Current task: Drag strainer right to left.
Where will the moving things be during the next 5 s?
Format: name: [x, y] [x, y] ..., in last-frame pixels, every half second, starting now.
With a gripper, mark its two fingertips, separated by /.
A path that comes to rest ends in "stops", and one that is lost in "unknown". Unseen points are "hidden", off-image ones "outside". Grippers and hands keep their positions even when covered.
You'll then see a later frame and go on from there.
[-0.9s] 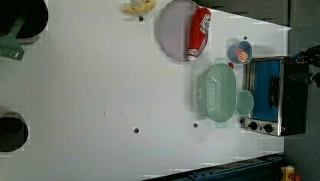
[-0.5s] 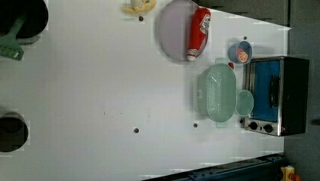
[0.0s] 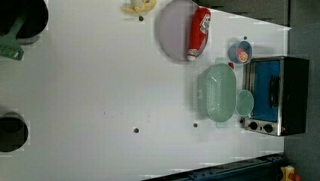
green oval strainer: [218, 92] [218, 92] [218, 92] [218, 92] [217, 94] [213, 95] [201, 95] [187, 97] [173, 99] [161, 98] [148, 97]
black robot gripper: outside [235, 100]/[245, 122] [222, 87]/[227, 107] [207, 83]/[209, 104] [206, 86]/[206, 107] [201, 88]/[200, 109] [189, 87]/[188, 110] [174, 89]/[174, 114] [159, 90]/[160, 115] [144, 88]/[145, 114] [129, 86]/[130, 111]

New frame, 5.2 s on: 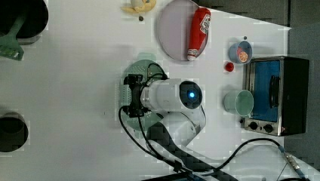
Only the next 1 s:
green oval strainer: [145, 95] [132, 96] [130, 99]
black robot gripper: [124, 82]/[123, 108] [112, 89]/[114, 115] [126, 104]/[131, 130]

